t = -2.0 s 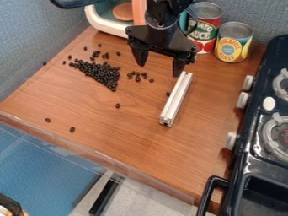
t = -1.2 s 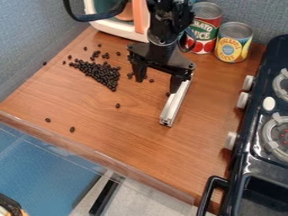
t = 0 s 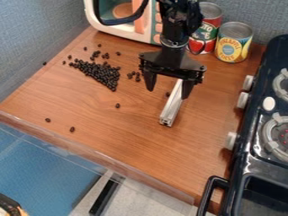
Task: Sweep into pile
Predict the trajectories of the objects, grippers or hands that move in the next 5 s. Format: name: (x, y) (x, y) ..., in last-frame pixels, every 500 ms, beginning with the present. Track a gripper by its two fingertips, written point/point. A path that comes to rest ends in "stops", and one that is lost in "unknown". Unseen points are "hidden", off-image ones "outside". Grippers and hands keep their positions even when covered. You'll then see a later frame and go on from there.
silver aluminium bar: (176, 99) (176, 99) (174, 99) (170, 97) (166, 95) (161, 93) (154, 88) (145, 84) (137, 79) (128, 76) (119, 74)
black robot gripper: (150, 91)/(184, 99) (154, 96)/(184, 103) (160, 101)/(181, 107) (162, 101)/(177, 105) (157, 99)/(172, 103) (153, 96)/(168, 101) (145, 92)/(160, 96) (137, 87)/(152, 90) (129, 82)/(144, 85) (120, 80)/(135, 81) (111, 80)/(126, 80)

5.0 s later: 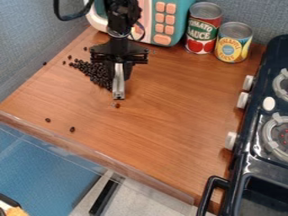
silver aluminium bar: (119, 74) (112, 74) (102, 73) (109, 69) (116, 66) (123, 63) (130, 62) (137, 60) (137, 57) (135, 56) (133, 55)
pile of black beans: (96, 72) (92, 73) (84, 74) stops
black robot gripper: (111, 80)/(126, 80) (105, 79)/(120, 80) (94, 78)/(109, 78) (101, 75)/(117, 75) (108, 71)/(124, 71) (115, 69)/(131, 68) (122, 67)/(137, 66) (129, 65)/(144, 64) (129, 63)/(144, 61) (128, 61)/(141, 59) (126, 60)/(140, 58)

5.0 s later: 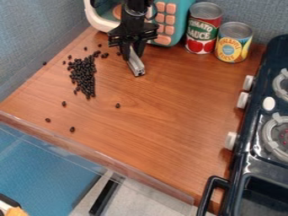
silver aluminium bar: (133, 55) (126, 55) (116, 55) (104, 61) (99, 67) (97, 71) (106, 67) (114, 62) (130, 81) (128, 101) (119, 104)
pile of black beans: (83, 74) (83, 74) (83, 74) (82, 74) (80, 76) (77, 77) stops
black robot gripper: (126, 60)/(140, 58) (120, 61)/(133, 58) (110, 61)/(123, 57) (99, 66)/(111, 61) (94, 71)/(106, 66) (92, 75)/(105, 70) (99, 71)/(113, 67) (107, 68)/(121, 65) (122, 86)/(138, 85) (119, 104)/(136, 108) (111, 107)/(126, 112)

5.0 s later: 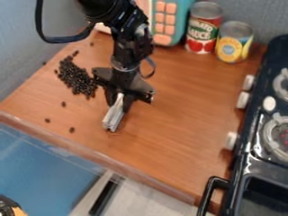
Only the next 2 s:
silver aluminium bar: (119, 104) (111, 94) (109, 90) (107, 86) (106, 84)
black robot gripper: (111, 107)/(126, 112) (103, 97)/(118, 101) (100, 92)/(115, 96) (99, 88)/(114, 92) (98, 86)/(112, 90)

